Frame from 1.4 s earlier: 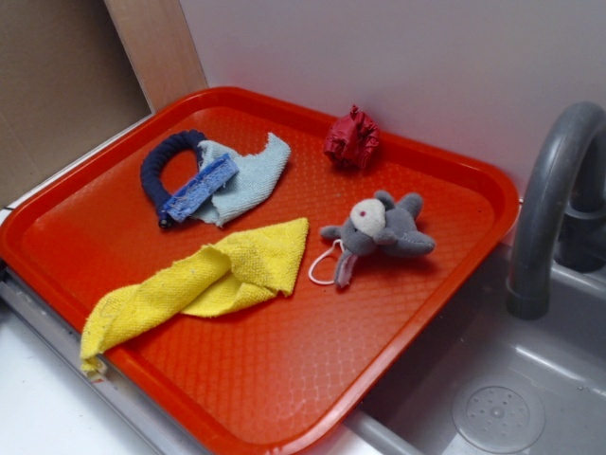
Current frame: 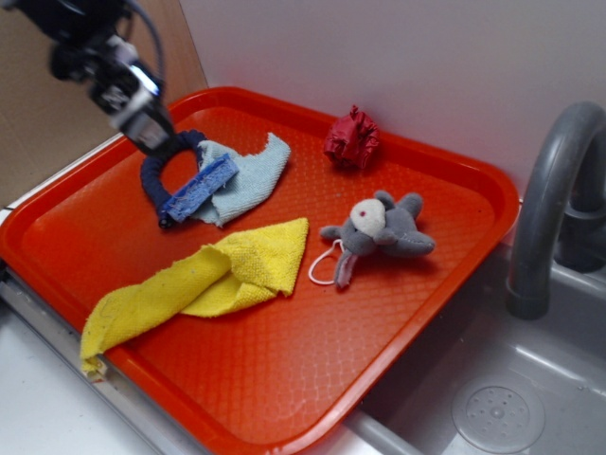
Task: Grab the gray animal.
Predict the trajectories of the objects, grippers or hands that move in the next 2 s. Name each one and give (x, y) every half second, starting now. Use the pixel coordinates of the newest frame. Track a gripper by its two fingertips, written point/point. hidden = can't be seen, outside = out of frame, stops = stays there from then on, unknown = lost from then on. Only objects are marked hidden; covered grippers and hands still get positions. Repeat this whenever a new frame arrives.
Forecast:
gray plush bunny: (378, 233) (378, 233) (383, 232) (396, 233) (401, 230)
black robot gripper: (163, 155)/(155, 148) (304, 234)/(294, 224) (375, 285)/(363, 260) (395, 291)/(384, 261) (402, 284)/(391, 257)

